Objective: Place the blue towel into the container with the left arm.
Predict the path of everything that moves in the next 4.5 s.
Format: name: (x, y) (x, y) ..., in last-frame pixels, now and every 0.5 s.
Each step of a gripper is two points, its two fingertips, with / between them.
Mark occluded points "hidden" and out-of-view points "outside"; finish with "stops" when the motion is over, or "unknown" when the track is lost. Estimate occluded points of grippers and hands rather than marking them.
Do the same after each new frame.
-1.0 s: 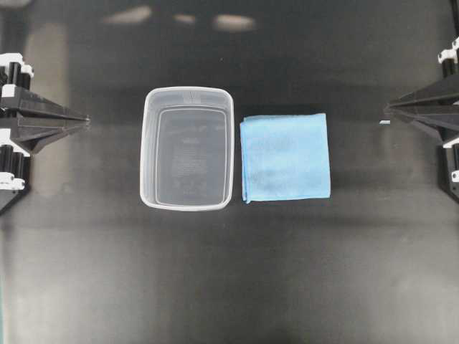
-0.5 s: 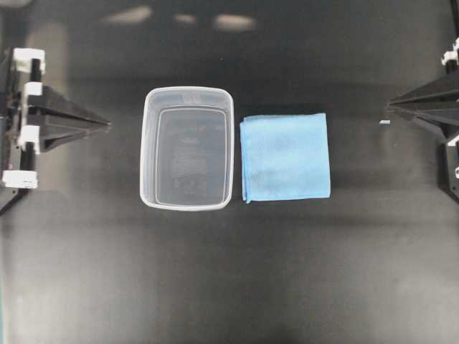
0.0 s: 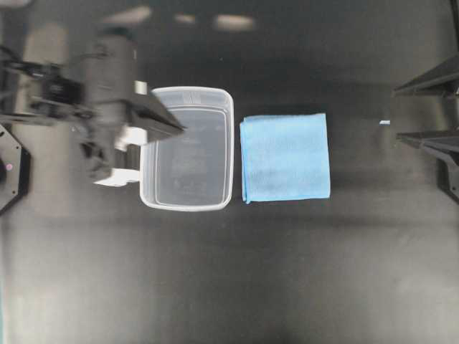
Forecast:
blue towel: (285, 158) (285, 158) (285, 158) (287, 158) (299, 150) (273, 145) (222, 142) (192, 143) (190, 149) (189, 153)
left gripper: (185, 128)/(183, 132) (266, 99)/(258, 162) (274, 120)/(270, 168) (271, 140)/(269, 161) (271, 140)/(270, 149) (239, 137)/(238, 143) (187, 133)/(186, 139) (160, 122)/(160, 136) (168, 101)/(169, 134) (174, 85)/(176, 133)
right gripper: (392, 92)/(396, 136) (401, 85)/(404, 129) (406, 80)/(408, 125) (406, 80)/(409, 125) (410, 79)/(413, 124) stops

